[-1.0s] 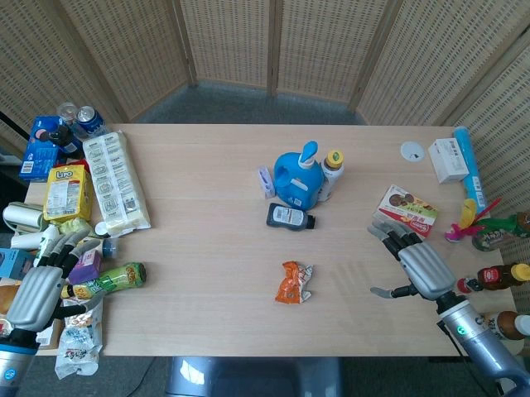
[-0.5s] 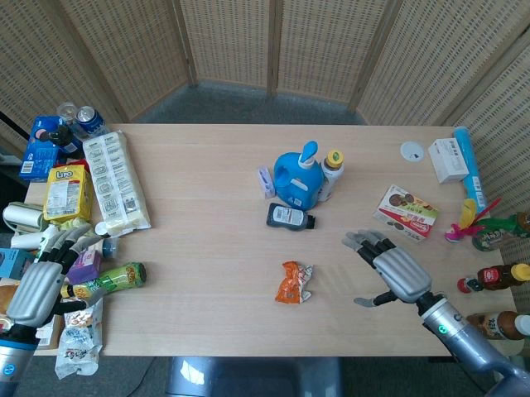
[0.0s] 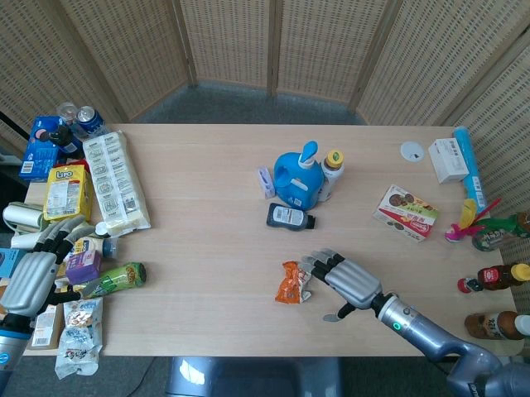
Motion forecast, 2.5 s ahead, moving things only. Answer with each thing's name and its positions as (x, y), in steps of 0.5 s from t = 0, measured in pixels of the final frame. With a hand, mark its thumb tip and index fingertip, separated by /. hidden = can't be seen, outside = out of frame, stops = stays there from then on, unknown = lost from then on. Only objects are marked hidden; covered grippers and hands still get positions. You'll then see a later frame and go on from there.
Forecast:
orange snack bag: (294, 283) (294, 283) (294, 283) (294, 283) (298, 278) (309, 264)
left robot hand: (99, 281)/(94, 228) (94, 277)/(89, 224) (95, 277)/(91, 224) (89, 278)/(82, 226) (83, 281)/(74, 229) (83, 284)/(74, 233)
right robot hand: (324, 318)/(298, 265) (302, 313)/(275, 265) (301, 310)/(273, 265) (298, 310)/(273, 269) (299, 300)/(281, 267) (304, 280)/(295, 255)

